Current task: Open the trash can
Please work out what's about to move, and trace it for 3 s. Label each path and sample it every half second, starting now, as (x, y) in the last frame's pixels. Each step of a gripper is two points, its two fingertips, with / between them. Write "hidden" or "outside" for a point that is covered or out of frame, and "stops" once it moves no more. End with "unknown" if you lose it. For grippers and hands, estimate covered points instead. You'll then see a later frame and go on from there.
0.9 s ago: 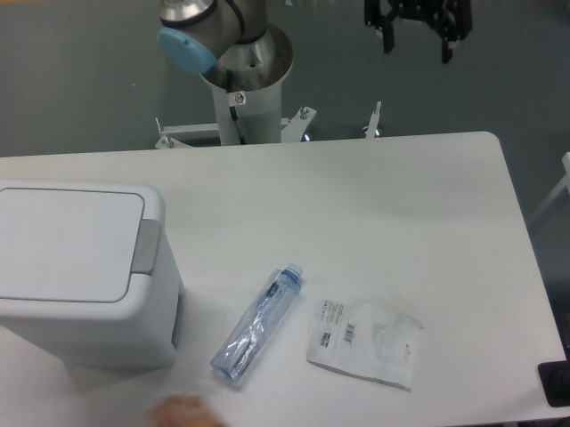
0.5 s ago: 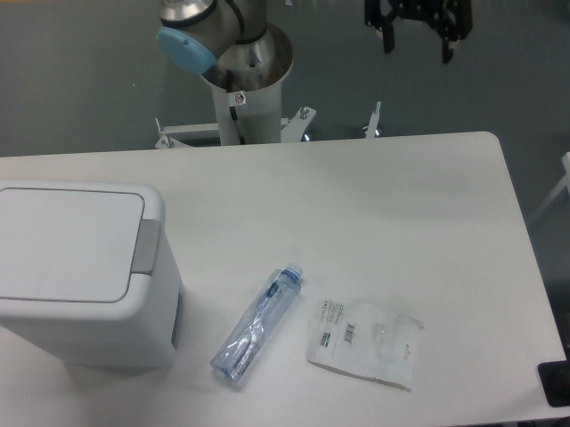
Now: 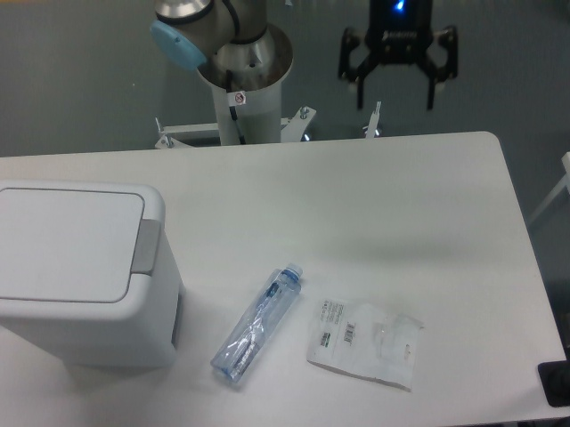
white trash can lid: (68, 245) (68, 245) (68, 245) (68, 245) (68, 245) (52, 228) (33, 206)
gripper: (432, 99)/(369, 97) (355, 171)/(289, 173) (279, 231)/(212, 231) (244, 245)/(175, 246) (225, 255)/(156, 254) stops

